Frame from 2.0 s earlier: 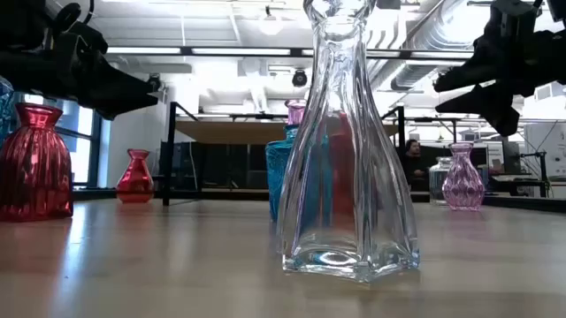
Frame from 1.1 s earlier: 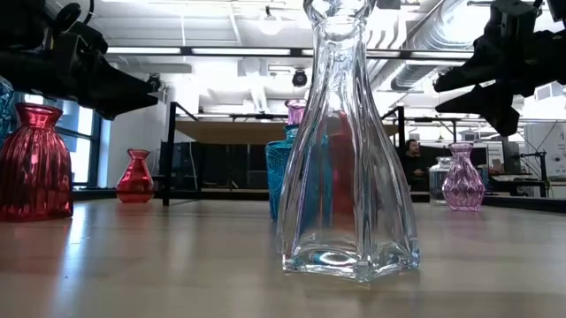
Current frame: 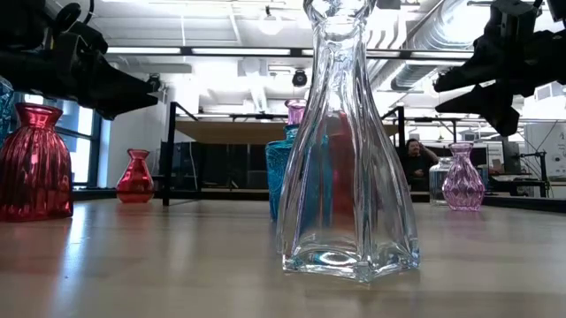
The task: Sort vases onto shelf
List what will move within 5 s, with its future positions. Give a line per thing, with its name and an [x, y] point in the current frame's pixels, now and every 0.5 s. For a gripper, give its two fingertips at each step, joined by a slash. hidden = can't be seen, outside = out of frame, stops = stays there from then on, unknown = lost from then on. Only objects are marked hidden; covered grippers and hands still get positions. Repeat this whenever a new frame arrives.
robot's right gripper: [435, 90]/[436, 106] [435, 90]/[436, 106] [435, 90]/[436, 106] [435, 90]/[436, 106] [434, 90]/[435, 106] [434, 85]/[435, 102] outside/[422, 8] outside [359, 26]/[371, 41] [354, 85]/[369, 95] [350, 108]/[366, 117]

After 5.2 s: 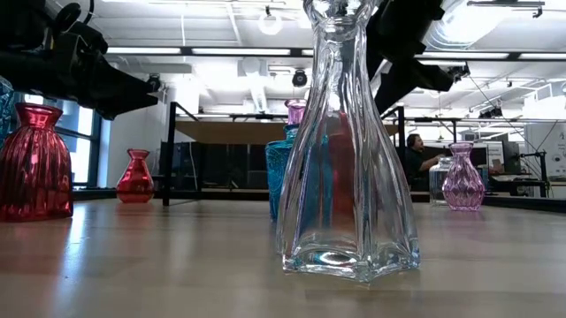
red glass vase: [341, 168] [341, 168] [341, 168] [341, 163] [340, 133] [340, 81] [345, 55] [347, 70] [341, 91] [340, 94] [339, 96]
robot's right gripper: [349, 112]/[366, 120] [348, 121]/[363, 129] [354, 124]/[356, 125] [358, 122]/[358, 122] [358, 97]/[358, 97] [338, 33]/[338, 33] [354, 23]/[354, 23] [360, 54]/[360, 54] [352, 75]/[352, 75] [356, 78]/[356, 78] [353, 83]/[353, 83]

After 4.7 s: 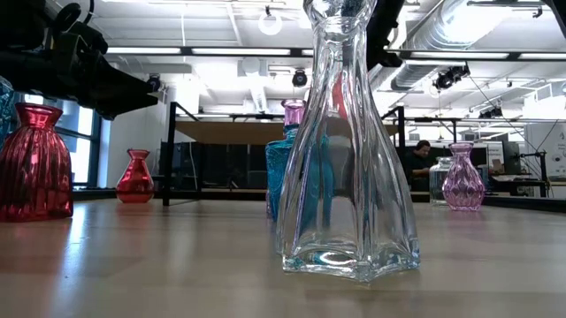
robot's left gripper: [158, 101]/[154, 90] [158, 101]/[154, 90] [158, 101]/[154, 91] [158, 101]/[154, 90] [158, 101]/[154, 90] [158, 101]/[154, 90] [158, 101]/[154, 90] [158, 101]/[154, 90] [158, 101]/[154, 90] [158, 101]/[154, 90] [160, 76]/[155, 59]
robot's right gripper: [355, 80]/[355, 80] [353, 83]/[353, 83] [353, 83]/[353, 83] [352, 86]/[353, 87] [351, 86]/[353, 88] [348, 86]/[352, 88] [349, 84]/[353, 87] [358, 66]/[361, 69] [380, 16]/[382, 20] outside [434, 5]/[434, 11]

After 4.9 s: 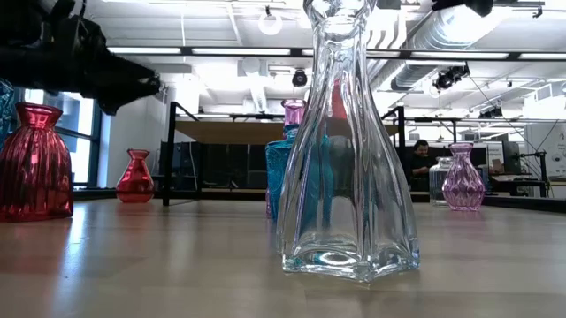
robot's left gripper: [160, 86]/[155, 72] [160, 75]/[155, 53] [149, 26]/outside [149, 10]/outside [185, 2]/outside [224, 4]/outside [272, 25]/[272, 4] [290, 72]/[291, 56] [295, 95]/[297, 81] [293, 102]/[292, 90] [291, 107]/[291, 96]
robot's right gripper: [432, 3]/[433, 9] [437, 22]/[437, 29] [428, 32]/[428, 40] stops

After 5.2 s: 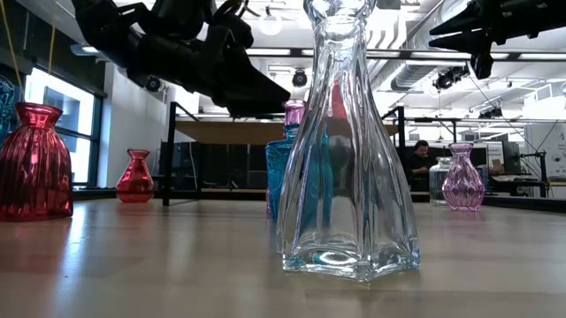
tall pink glass vase: [294, 163] [294, 163] [294, 163] [295, 155] [296, 147] [297, 131] [303, 84] [305, 63] [303, 79] [305, 93] [302, 97]
robot's left gripper: [291, 107]/[291, 97] [299, 112]/[299, 102] [308, 122]/[310, 111] [307, 123]/[308, 118] [305, 123]/[307, 119] [311, 84]/[313, 79] [314, 47]/[317, 42] [303, 32]/[306, 30] [307, 57]/[310, 55] [310, 66]/[313, 64] [305, 76]/[308, 73]
robot's right gripper: [428, 36]/[428, 44] [428, 36]/[428, 44] [428, 36]/[428, 43] [429, 36]/[428, 43] [429, 36]/[428, 43] [429, 36]/[428, 43] [429, 36]/[428, 43] [429, 36]/[428, 44] [429, 43]/[429, 50] [431, 53]/[432, 60] [431, 53]/[432, 60]

